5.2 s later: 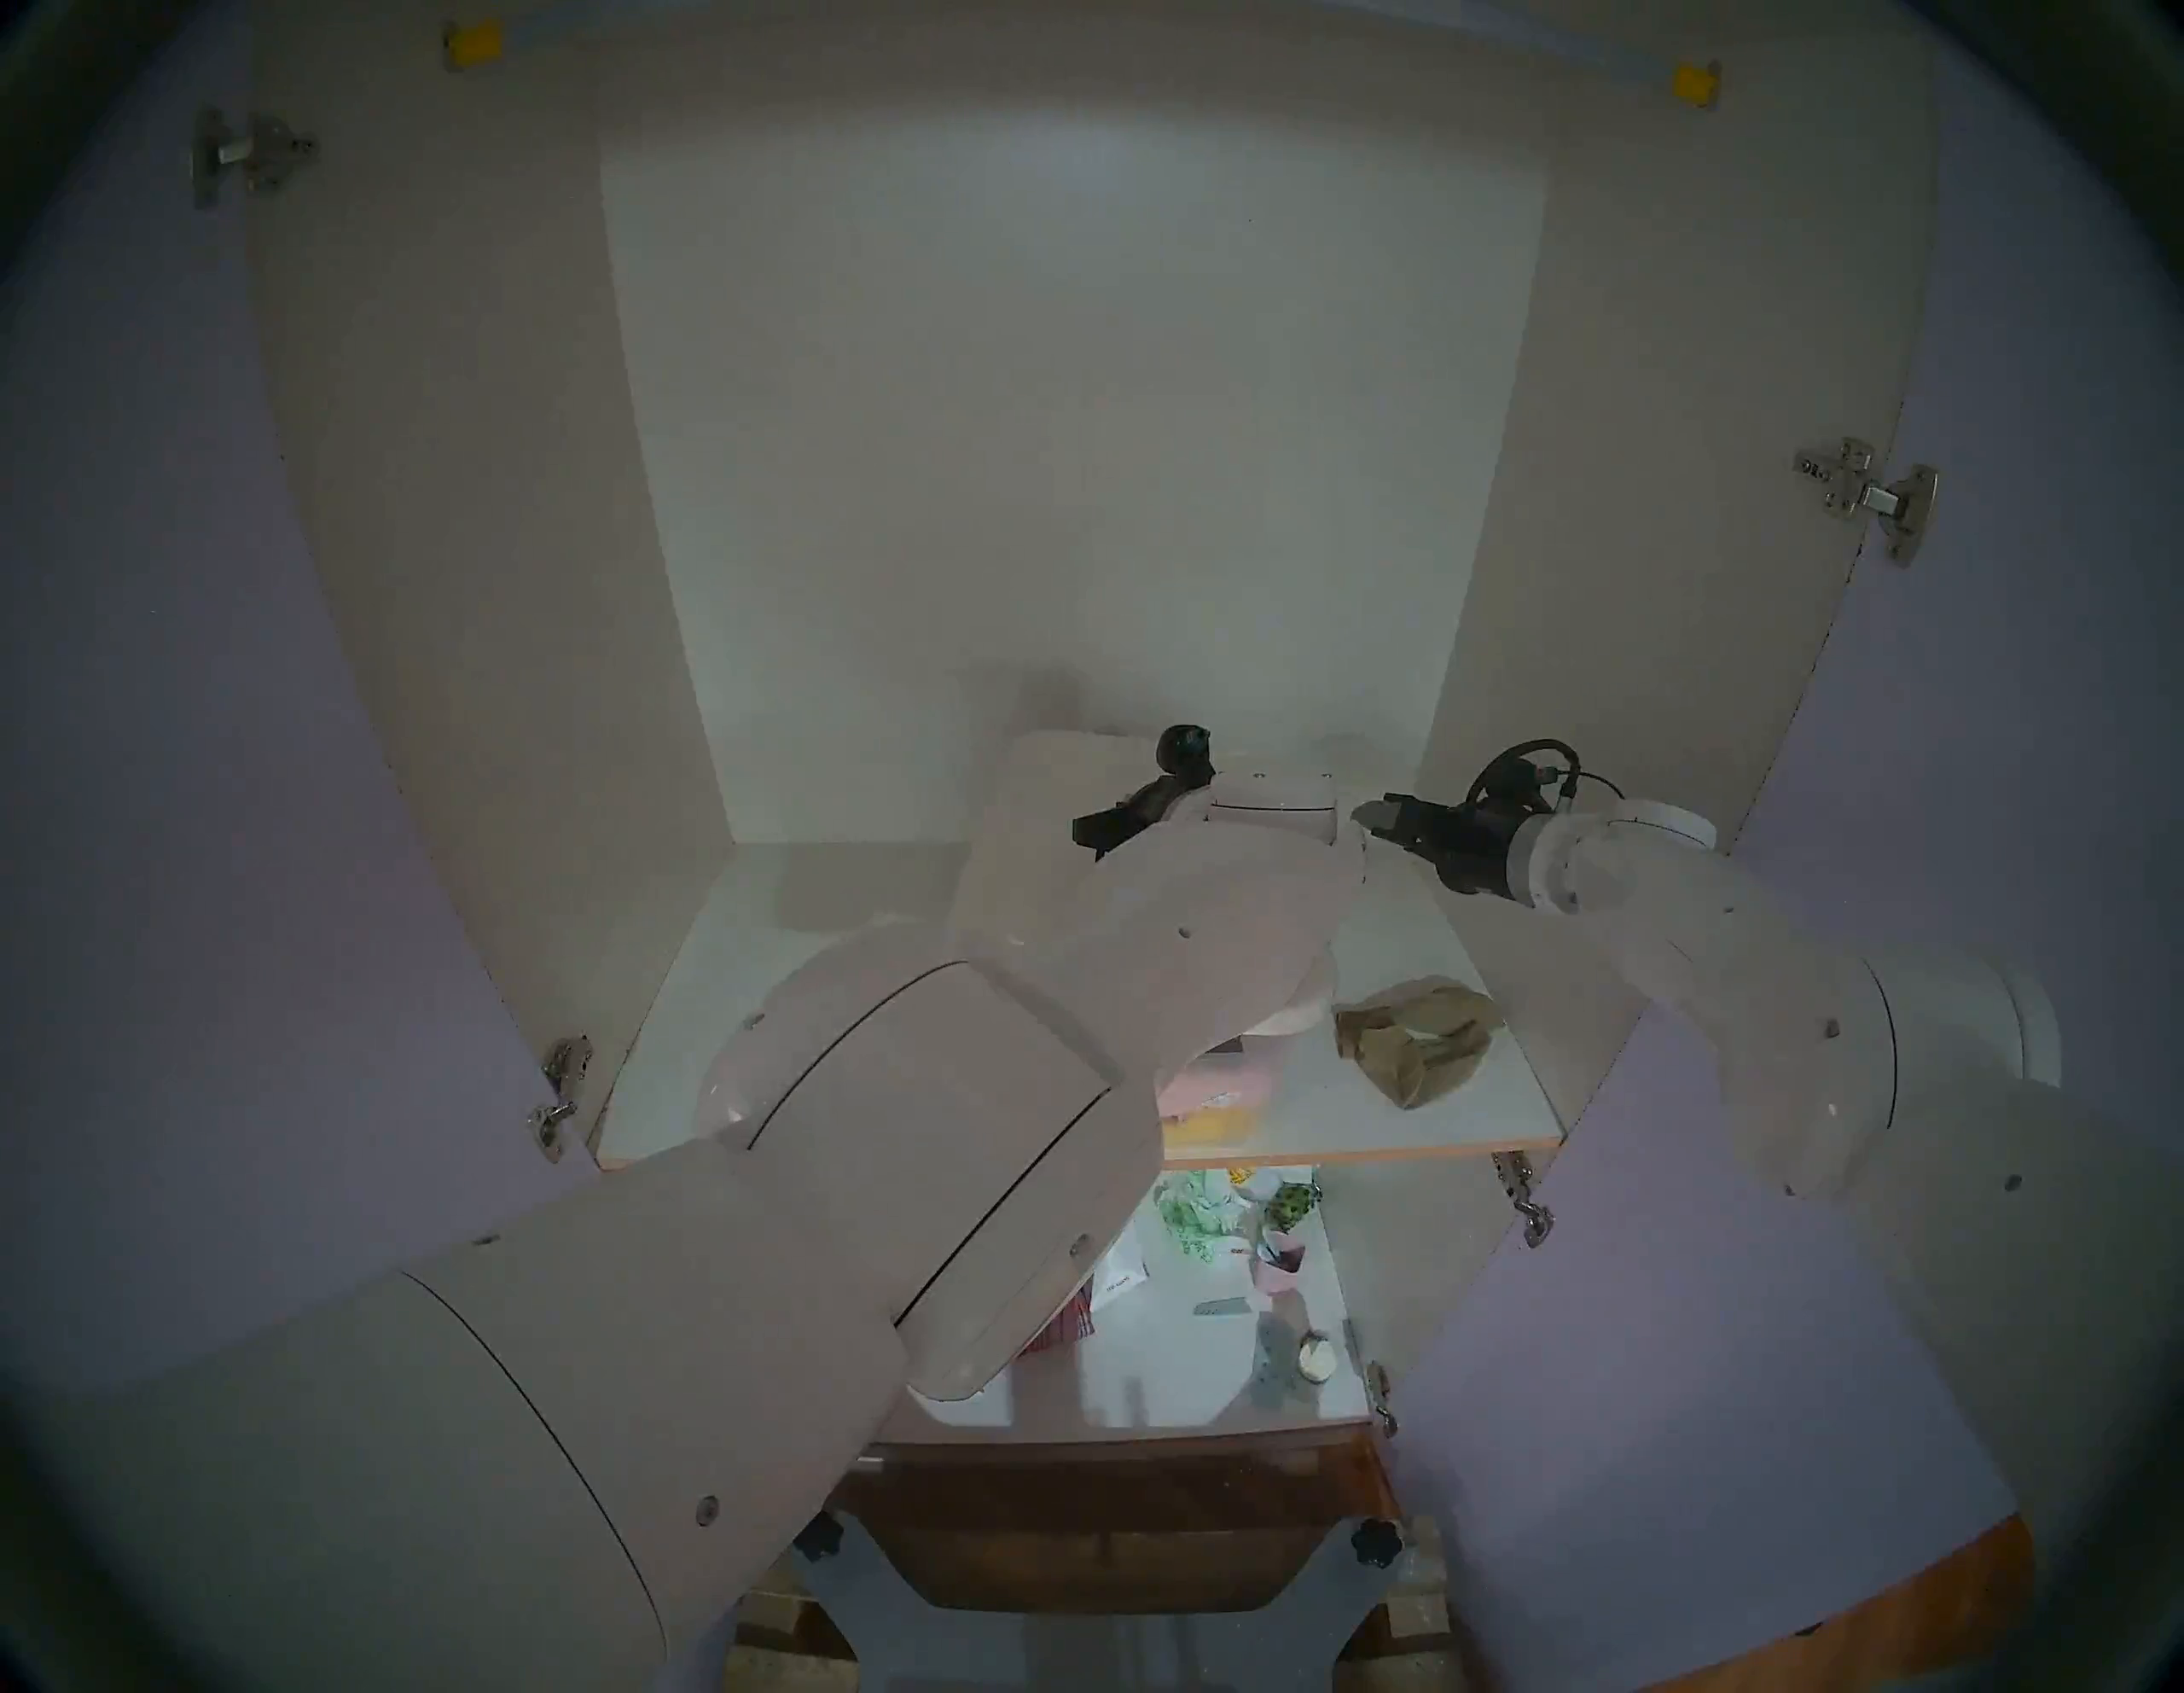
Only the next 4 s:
robot's left gripper: (1120, 818)/(1132, 818) (1119, 817)/(1131, 817) (1121, 807)/(1132, 806) (1133, 819)/(1145, 819) (1142, 828)/(1154, 827) (1130, 823)/(1141, 822) (1102, 828)/(1114, 826) (1080, 807)/(1163, 799) (1017, 715)/(1101, 718)

